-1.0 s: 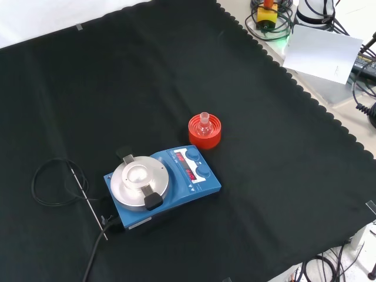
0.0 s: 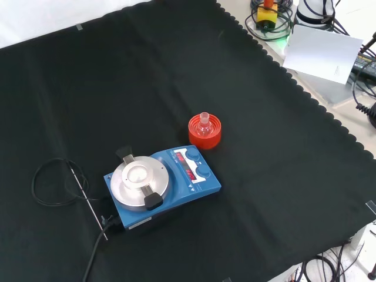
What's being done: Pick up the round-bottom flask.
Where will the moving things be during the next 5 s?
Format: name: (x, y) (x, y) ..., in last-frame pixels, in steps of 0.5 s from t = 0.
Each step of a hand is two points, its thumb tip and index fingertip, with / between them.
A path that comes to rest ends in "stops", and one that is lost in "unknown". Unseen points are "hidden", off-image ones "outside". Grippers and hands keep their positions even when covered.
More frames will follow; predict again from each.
white five-fingered robot hand: outside outside (190, 14)/(155, 4) (190, 34)/(156, 27) (190, 65)/(157, 61) (194, 81)/(162, 80) (199, 93)/(169, 93) (208, 102)/(180, 104) (210, 108)/(184, 112) (210, 114)/(185, 117) (210, 117)/(188, 119)

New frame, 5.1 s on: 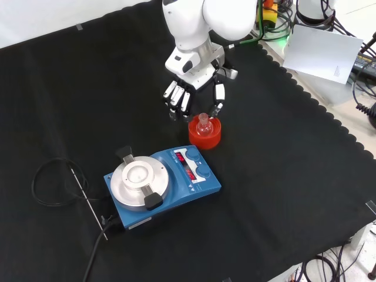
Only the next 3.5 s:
clear glass round-bottom flask: (204, 126) (204, 126) (204, 125) (204, 125) (205, 126) (203, 123) (200, 115) (194, 107)
white five-fingered robot hand: (210, 118)/(189, 120) (211, 119)/(192, 121) (211, 120)/(195, 121) (212, 120)/(197, 121) (213, 121)/(200, 122) (212, 117)/(199, 118) (210, 110)/(196, 110) (204, 102)/(189, 101)

